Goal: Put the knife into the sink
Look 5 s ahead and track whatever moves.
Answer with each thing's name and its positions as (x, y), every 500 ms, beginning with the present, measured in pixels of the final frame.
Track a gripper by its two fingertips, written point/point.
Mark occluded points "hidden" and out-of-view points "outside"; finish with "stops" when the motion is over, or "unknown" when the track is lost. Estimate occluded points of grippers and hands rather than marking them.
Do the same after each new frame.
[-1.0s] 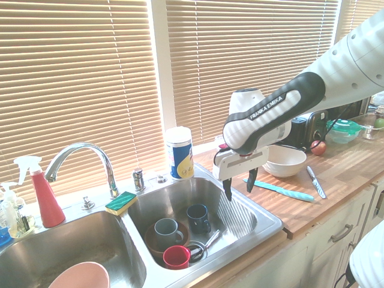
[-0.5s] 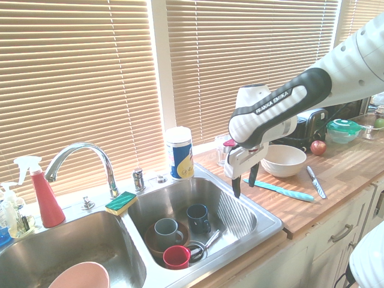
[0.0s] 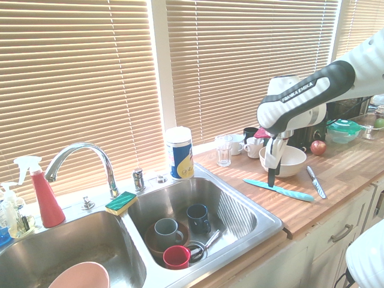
turquoise knife: (280, 190) (280, 190) (280, 190) (280, 190) (280, 190) (279, 191) (278, 191) (278, 188) (269, 170) (246, 157) (218, 183)
Franka robot gripper: (271, 187)/(277, 175) (285, 190)/(292, 179) (283, 197)/(290, 186) (282, 200)/(290, 189) (281, 201)/(288, 191) (282, 199)/(287, 192) (283, 197)/(286, 193) (283, 193)/(286, 189) (273, 174)/(276, 171) (248, 162)/(252, 159) (218, 188)/(223, 185)

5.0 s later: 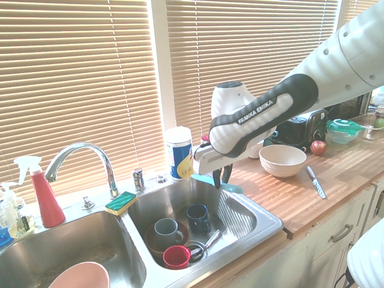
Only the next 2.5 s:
turquoise knife: (218, 183) (203, 215) (198, 229) (197, 233) (194, 238) (194, 237)
Franka robot gripper: (218, 188)/(223, 185) (202, 218)/(205, 216) (196, 233)/(200, 230) (196, 240)/(201, 237) (188, 250)/(207, 245) (186, 242)/(206, 236)

